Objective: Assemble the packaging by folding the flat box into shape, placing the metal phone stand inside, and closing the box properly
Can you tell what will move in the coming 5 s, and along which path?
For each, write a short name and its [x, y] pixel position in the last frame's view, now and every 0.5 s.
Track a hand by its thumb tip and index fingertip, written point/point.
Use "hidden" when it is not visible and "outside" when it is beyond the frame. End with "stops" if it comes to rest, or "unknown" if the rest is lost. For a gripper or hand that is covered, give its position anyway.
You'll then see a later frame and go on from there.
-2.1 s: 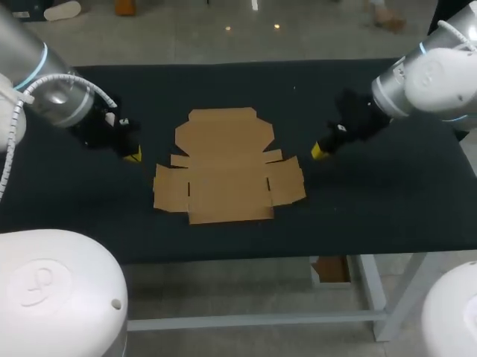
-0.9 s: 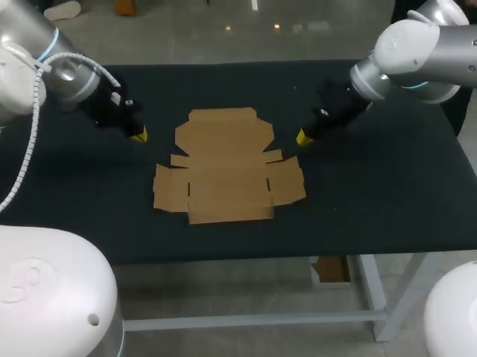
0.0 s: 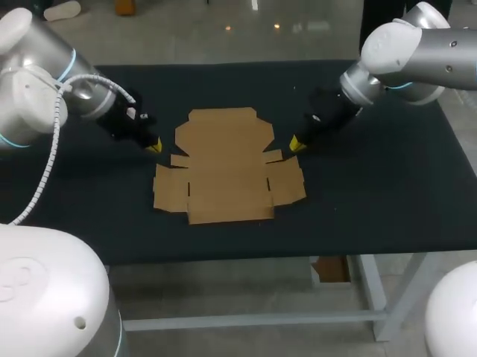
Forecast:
blue and white hockey stick: hidden hidden hidden [435, 15] [438, 14] [440, 12] [441, 9] [436, 3] hidden hidden hidden
robot's left gripper: [156, 146] [158, 148] [161, 150] [160, 152] [160, 155] [165, 157] [168, 156] [170, 155] [175, 154] [179, 154] [184, 156]
robot's right gripper: [297, 147] [295, 149] [292, 151] [290, 152] [288, 152] [288, 153] [286, 152] [282, 150] [278, 148] [274, 149] [270, 150]

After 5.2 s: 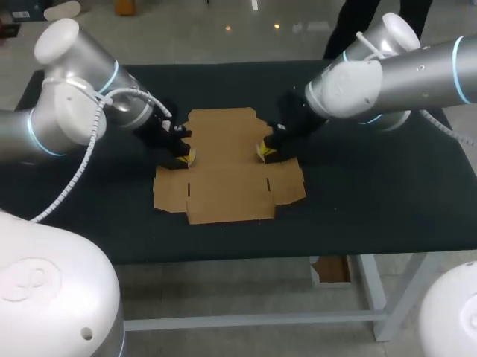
robot's left gripper: [187, 156] [192, 157] [196, 160] [197, 160] [187, 148] [172, 139] [166, 135] [158, 131] [142, 126] [134, 123] [129, 124]
robot's right gripper: [267, 151] [262, 152] [261, 155] [260, 156] [269, 146] [284, 139] [290, 138] [297, 137] [307, 132] [305, 132] [294, 137]

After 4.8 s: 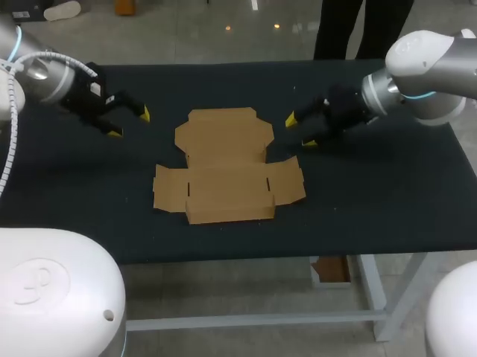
brown cardboard box: [227, 168] [227, 168] [227, 168] [227, 168] [226, 168] [224, 168] [222, 161] [228, 155] [228, 153] [228, 147] [226, 143]
robot's left gripper: [131, 123] [127, 125] [127, 125] [125, 126] [122, 128] [125, 129] [134, 125] [138, 126] [143, 122] [153, 110] [167, 105]
robot's right gripper: [300, 134] [289, 134] [281, 134] [273, 131] [267, 131] [266, 131] [265, 119] [272, 112] [273, 108] [274, 102] [274, 98]

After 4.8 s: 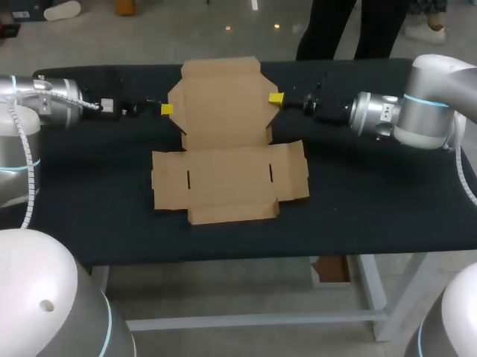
brown cardboard box: [227, 144] [224, 140] [221, 136] [220, 133] [220, 131] [220, 129] [221, 121] [222, 112] [223, 103] [221, 99] [224, 96]
robot's left gripper: [161, 107] [175, 102] [186, 101] [192, 99] [194, 98] [194, 98] [193, 91] [194, 82] [198, 72] [196, 69] [197, 67]
robot's right gripper: [275, 100] [273, 96] [269, 93] [267, 91] [268, 90] [269, 89] [291, 83] [308, 89] [319, 105] [321, 111] [323, 111]

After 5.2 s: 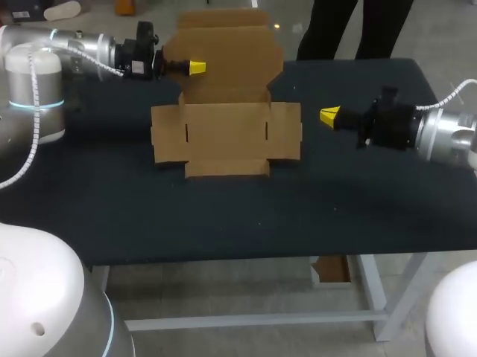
brown cardboard box: [226, 95] [228, 95] [231, 94] [233, 94] [235, 95] [235, 99] [235, 102] stops
blue and white hockey stick: hidden hidden hidden [468, 2] [462, 8] [461, 19] [460, 23] [459, 25] [458, 26] [432, 36] [367, 100]
human hand: outside outside outside outside outside outside outside [423, 1]/[417, 5] [423, 1]/[416, 6] outside [367, 4]/[351, 7]
robot's left gripper: [199, 66] [204, 66] [206, 66] [205, 66] [209, 68] [208, 73] [210, 75] [210, 81] stops
robot's right gripper: [328, 114] [327, 123] [327, 130] [324, 143] [322, 163] [318, 170] [310, 173] [295, 172] [286, 174] [282, 175] [264, 182]

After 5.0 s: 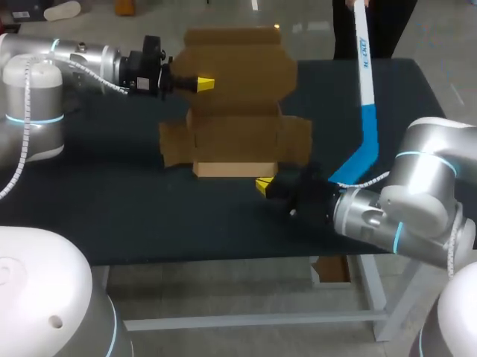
blue and white hockey stick: [367, 100] [369, 99] [371, 97] [444, 24] [451, 7] hidden hidden hidden hidden hidden hidden
human hand: [367, 4]/[351, 7] outside outside [438, 2]/[428, 7] outside outside [473, 13]/[466, 18] outside outside outside outside
robot's right gripper: [264, 182] [253, 188] [247, 190] [245, 185] [242, 181] [243, 175] stops

